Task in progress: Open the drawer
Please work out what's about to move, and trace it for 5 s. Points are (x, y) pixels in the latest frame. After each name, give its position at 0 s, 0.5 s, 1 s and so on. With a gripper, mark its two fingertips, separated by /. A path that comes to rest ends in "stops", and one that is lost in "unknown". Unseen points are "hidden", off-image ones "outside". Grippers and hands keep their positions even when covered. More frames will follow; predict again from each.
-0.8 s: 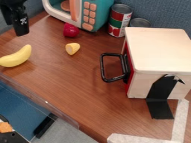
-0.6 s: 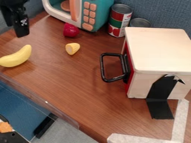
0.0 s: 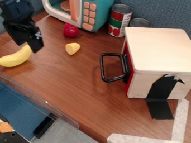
red-fronted wooden drawer: (147, 66) (147, 66) (147, 66) (147, 66) (147, 66) (147, 66) (143, 66) (133, 65) (120, 65) (110, 64) (106, 64)
toy sushi roll: hidden hidden hidden hidden hidden hidden hidden hidden (117, 55) (107, 54) (104, 54)
black robot gripper: (20, 44)/(37, 51) (44, 58)/(66, 60) (72, 65)/(95, 65) (79, 69)/(103, 67) (86, 70)/(108, 66) (88, 75)/(108, 71) (88, 76)/(104, 73) (83, 73)/(92, 71) (73, 70)/(79, 69) (61, 65)/(70, 64) (52, 54)/(70, 52)

